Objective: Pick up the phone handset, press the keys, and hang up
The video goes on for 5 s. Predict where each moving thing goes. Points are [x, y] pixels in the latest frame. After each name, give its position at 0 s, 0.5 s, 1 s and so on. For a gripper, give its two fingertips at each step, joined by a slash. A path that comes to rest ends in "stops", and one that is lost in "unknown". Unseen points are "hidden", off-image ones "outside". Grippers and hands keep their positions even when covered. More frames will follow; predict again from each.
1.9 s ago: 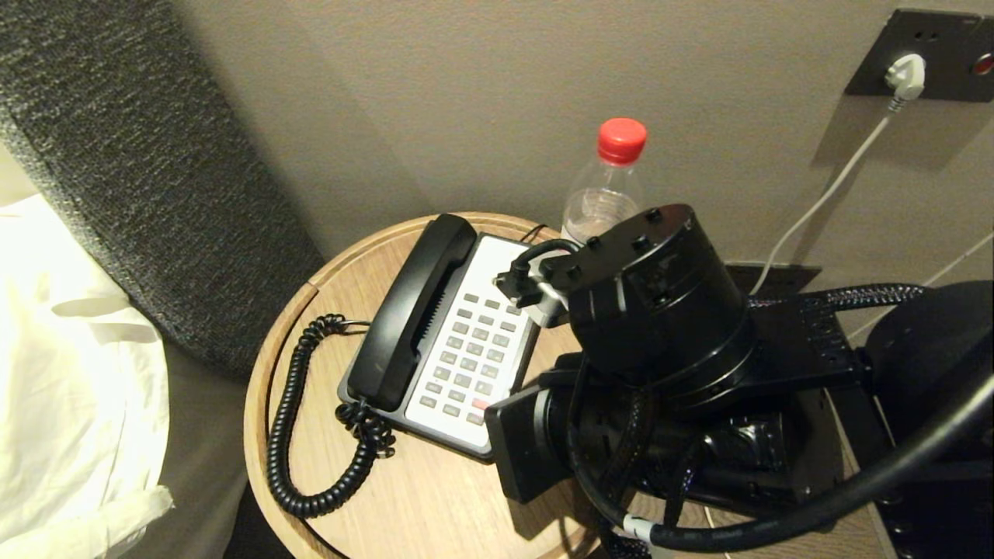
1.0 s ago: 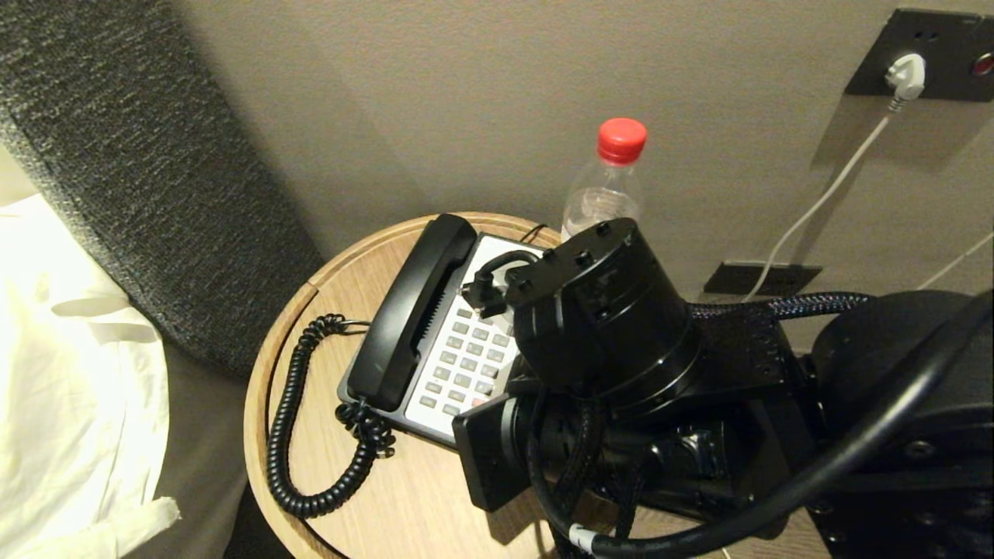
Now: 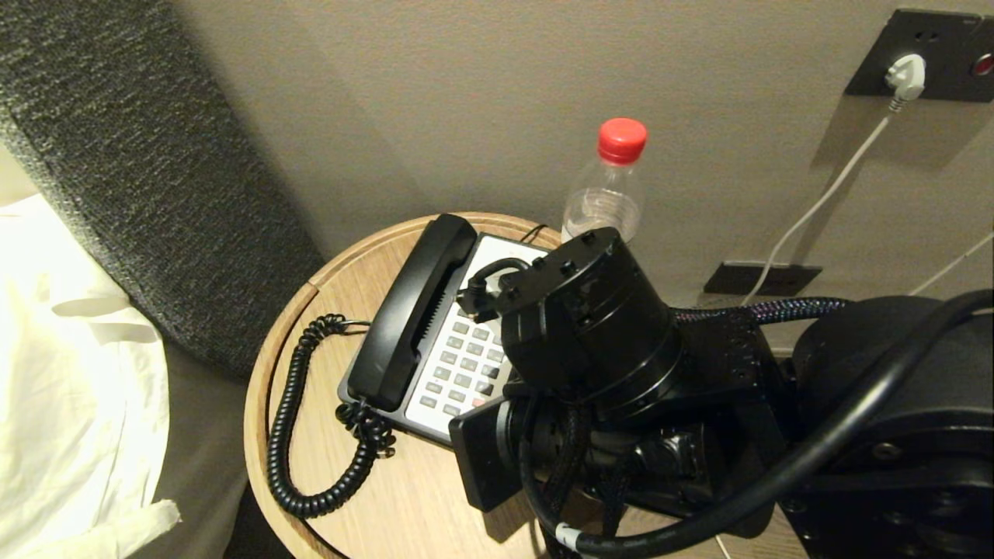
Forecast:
robot's left gripper: [167, 505]/[168, 505] [167, 505]/[168, 505] [222, 502]/[224, 501] [180, 508]/[181, 508] [153, 495]/[154, 495] [86, 457]/[89, 456] [17, 516]/[21, 513] outside outside outside outside
robot's right gripper: [469, 419]/[471, 418] [473, 414]/[475, 413] [476, 407]/[478, 406] [478, 399]/[480, 398] [508, 375]/[511, 374] [575, 361]/[577, 360] [610, 349]/[613, 348] [631, 355]/[633, 355] [659, 376]/[661, 375] [678, 388]/[680, 387] [704, 411]/[706, 410]

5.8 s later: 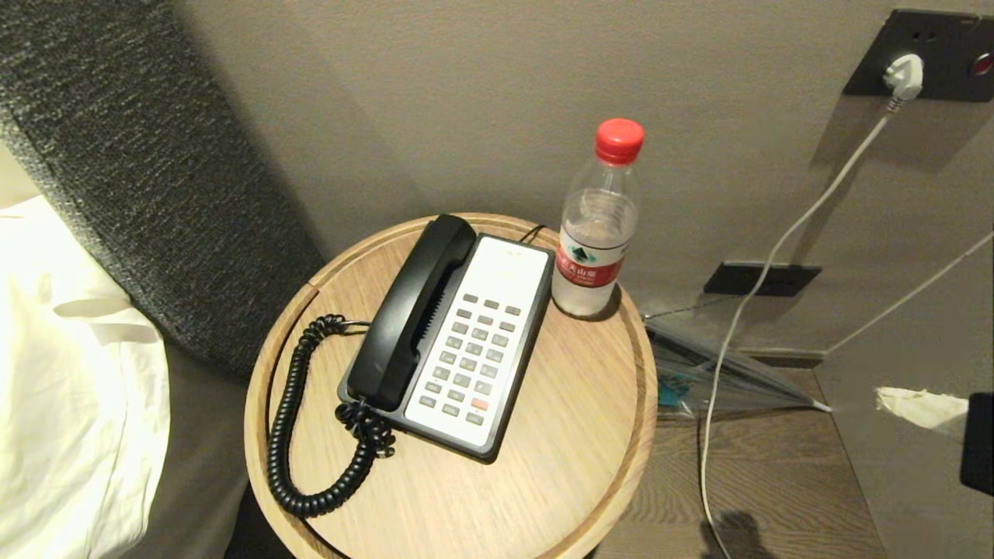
robot's right gripper: [874, 394]/[877, 394] outside outside outside outside stops

